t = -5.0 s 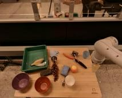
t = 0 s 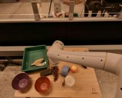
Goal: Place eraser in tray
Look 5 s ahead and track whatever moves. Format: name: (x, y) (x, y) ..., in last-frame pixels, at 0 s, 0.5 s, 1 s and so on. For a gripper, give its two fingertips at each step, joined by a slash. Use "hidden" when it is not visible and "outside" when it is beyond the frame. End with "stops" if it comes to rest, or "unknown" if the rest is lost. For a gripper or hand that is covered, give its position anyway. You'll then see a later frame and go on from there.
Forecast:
robot's right gripper: (53, 65)/(52, 64) (51, 65)/(50, 63) (49, 64)/(48, 63) (47, 64)/(47, 63) (45, 63)/(44, 62) (45, 63)/(44, 62) (47, 66)/(43, 61) (50, 70)/(43, 60) (52, 72)/(44, 62) (52, 73)/(46, 63) (53, 74)/(47, 65)

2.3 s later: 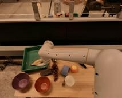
robot's right gripper: (45, 63)/(44, 62) (44, 64)/(43, 61) (49, 68)/(43, 60) (51, 71)/(44, 61) (52, 72)/(45, 62) (53, 74)/(47, 64) (53, 75)/(47, 66) (53, 75)/(47, 66) (53, 76)/(47, 67) (53, 77)/(46, 68) (52, 78)/(45, 69)

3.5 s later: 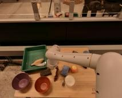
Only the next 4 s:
black rectangular eraser: (46, 72) (46, 72) (45, 72) (45, 71) (45, 71) (44, 71) (44, 71) stops
robot's right gripper: (53, 75)/(47, 66) (53, 76)/(47, 67) (53, 77)/(46, 68) (52, 78)/(45, 69) (52, 78)/(46, 70) (50, 76)/(47, 72) (50, 76)/(46, 71) (48, 72)/(47, 71) (46, 69)/(46, 69)

